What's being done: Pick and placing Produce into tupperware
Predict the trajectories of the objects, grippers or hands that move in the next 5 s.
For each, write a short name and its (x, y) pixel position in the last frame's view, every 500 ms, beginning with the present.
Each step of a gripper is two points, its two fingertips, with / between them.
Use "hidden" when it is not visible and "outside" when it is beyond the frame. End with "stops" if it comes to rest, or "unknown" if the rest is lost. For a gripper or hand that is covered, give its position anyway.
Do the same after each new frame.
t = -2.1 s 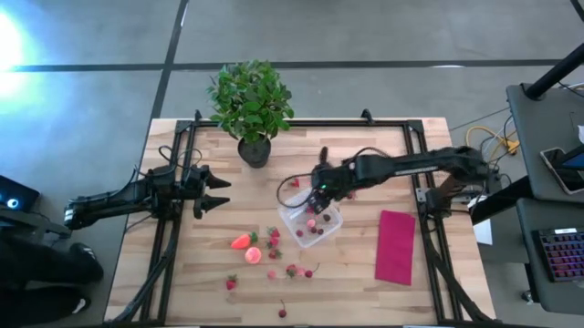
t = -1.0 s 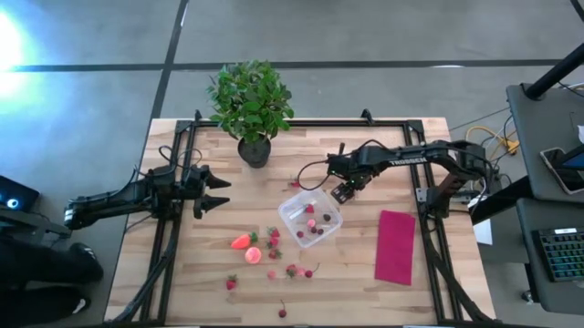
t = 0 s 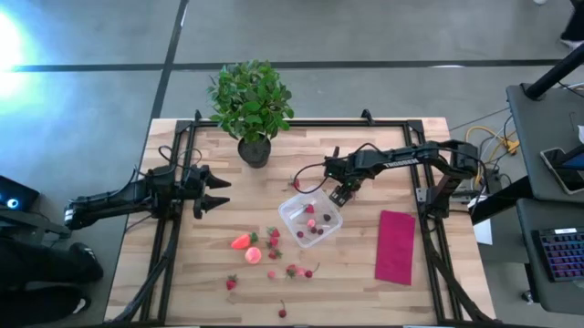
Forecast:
robot's right gripper: (342, 194)/(349, 186) (346, 192)/(349, 188) (329, 192)/(332, 189) (308, 218)/(311, 214) (322, 196)/(329, 185) (350, 189)/(359, 181) (349, 193)/(357, 187) (352, 193)/(358, 188) (354, 191)/(357, 189) (328, 195)/(330, 194) (316, 216)/(320, 210)

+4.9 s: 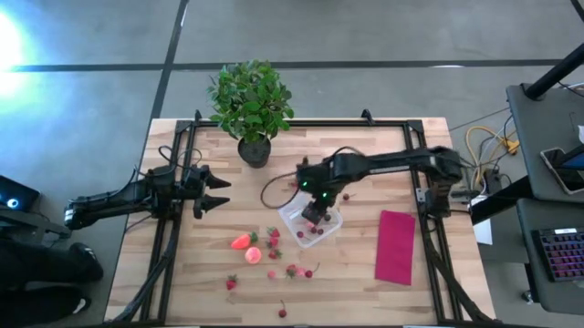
dark red cherry: (346, 197) (346, 197) (346, 197) hidden hidden hidden hidden hidden hidden hidden (301, 228)
robot's right gripper: (315, 215)/(318, 211) (334, 181)/(337, 168) (347, 193)/(350, 181) (345, 200)/(346, 188) (346, 202)/(347, 191) (344, 203)/(346, 191) (343, 202)/(345, 191) (344, 201)/(345, 194) (345, 193)/(346, 189) (314, 194)/(316, 190) (298, 213)/(303, 203)

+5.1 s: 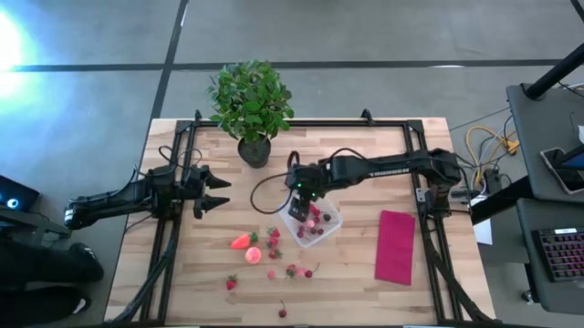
dark red cherry: (309, 273) (309, 273) (309, 273) (309, 273) (309, 273) hidden hidden hidden hidden hidden (306, 219)
robot's right gripper: (293, 206)/(298, 195) (307, 224)/(311, 210) (323, 260)/(325, 245) (316, 281)/(315, 266) (313, 283)/(310, 268) (308, 286)/(306, 272) (310, 280)/(308, 267) (309, 272)/(309, 266) (309, 219)/(313, 212) (307, 240)/(308, 226) (308, 267)/(307, 252)

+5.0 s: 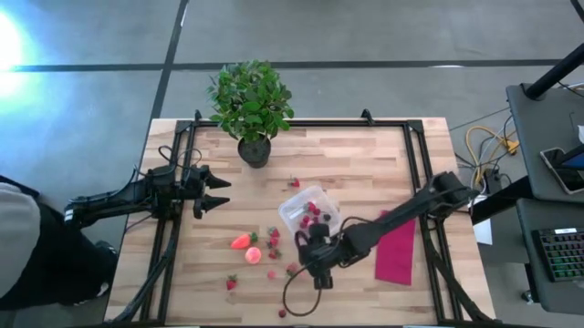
pink raspberry: (300, 272) hidden hidden hidden hidden hidden hidden (324, 210) hidden (324, 210) hidden
robot's right gripper: (308, 267)/(307, 252) (303, 277)/(301, 263) (302, 280)/(300, 266) (300, 278)/(299, 265) (300, 275)/(299, 267) (302, 230)/(304, 222) (308, 222)/(314, 212) (307, 268)/(306, 250) (298, 254)/(304, 238) (278, 266)/(277, 248) (264, 217)/(269, 204)

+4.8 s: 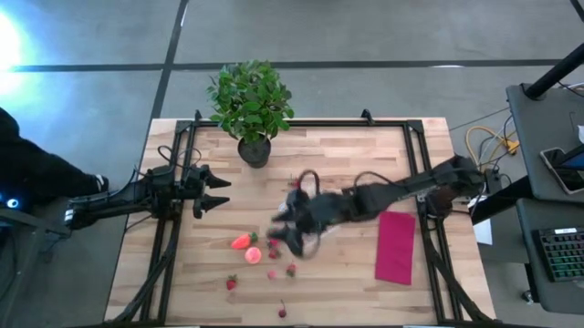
robot's right gripper: (268, 234)/(272, 220) (267, 199)/(275, 187) (276, 171)/(285, 161) (294, 158)/(305, 150) (298, 177)/(308, 169) (292, 181)/(304, 171) (291, 183)/(303, 174) (292, 188)/(302, 179) (293, 185)/(299, 180) (292, 182)/(298, 177) (312, 197)/(319, 192)

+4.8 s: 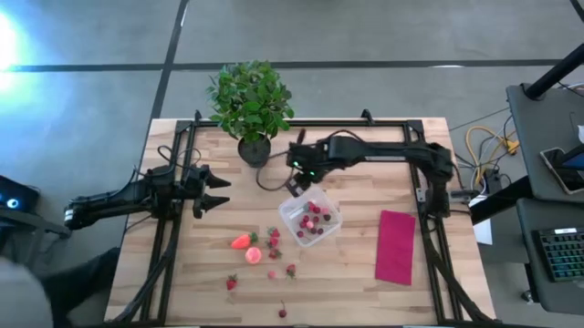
dark red cherry: (306, 219) hidden hidden hidden (294, 220) stops
robot's left gripper: (230, 185)/(229, 199) (230, 185)/(229, 199) (230, 185)/(229, 199) (230, 190)/(230, 193) (230, 189)/(229, 192) (230, 189)/(229, 192) (230, 186)/(230, 189) (230, 181)/(228, 187) (225, 171)/(219, 179) (228, 189)/(219, 201) (224, 206)/(216, 221)
robot's right gripper: (299, 183)/(305, 178) (310, 214)/(318, 209) (306, 209)/(320, 200) (295, 216)/(306, 203) (298, 231)/(303, 215) (338, 207)/(335, 193) (361, 192)/(361, 179) (373, 194)/(371, 181) (369, 196)/(367, 184) stops

